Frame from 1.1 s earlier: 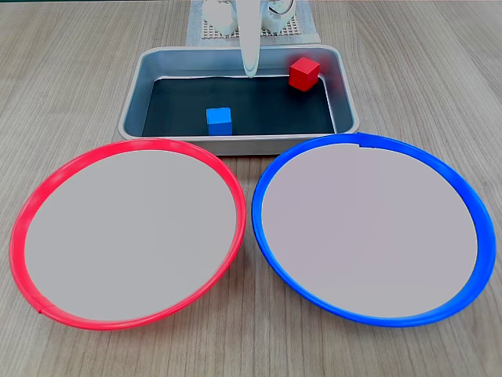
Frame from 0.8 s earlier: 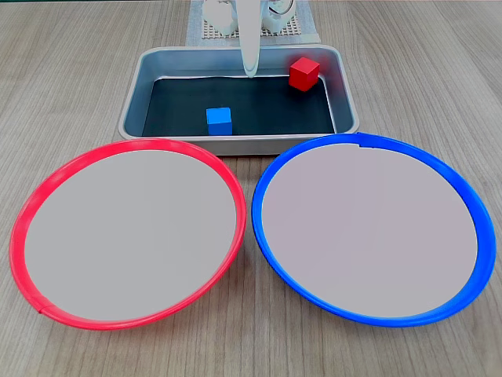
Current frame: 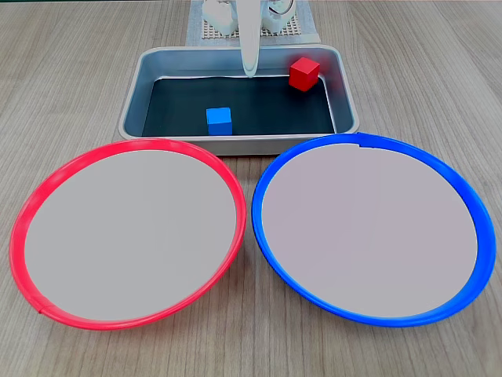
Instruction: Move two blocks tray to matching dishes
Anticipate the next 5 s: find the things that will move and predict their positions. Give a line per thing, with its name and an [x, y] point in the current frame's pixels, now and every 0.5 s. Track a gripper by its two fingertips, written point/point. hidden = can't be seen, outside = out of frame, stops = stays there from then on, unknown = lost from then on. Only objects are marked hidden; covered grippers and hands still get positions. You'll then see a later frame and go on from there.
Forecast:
red cube: [304, 74] [304, 74] [295, 75] [293, 72] [218, 131] [169, 218] [170, 248] stops
blue cube: [220, 123] [220, 123] [220, 123] [220, 123] [220, 123] [220, 123] [220, 123] [233, 109] [255, 87] [287, 109] [326, 160]
white robot gripper: [250, 77]/[249, 72] [258, 40]/[274, 40] [274, 70]/[318, 71] [278, 73]/[309, 73] [201, 125]/[236, 136] [144, 159]/[186, 171] [169, 119]/[212, 123] [205, 90]/[244, 92] [233, 84]/[272, 85] [248, 77]/[278, 76] [253, 69]/[270, 67]

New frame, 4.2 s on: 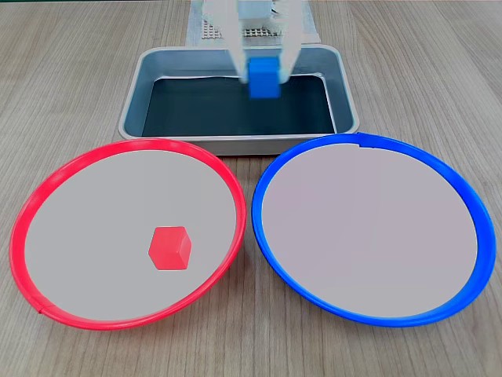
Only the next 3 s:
blue cube: [264, 78] [303, 129] [341, 181] [380, 232] stops
white robot gripper: [245, 82]/[282, 82] [250, 74]/[275, 73] [255, 65]/[267, 64] [260, 57]/[260, 55] [255, 68]/[254, 65] [251, 77]/[250, 72] [251, 77]/[250, 72]

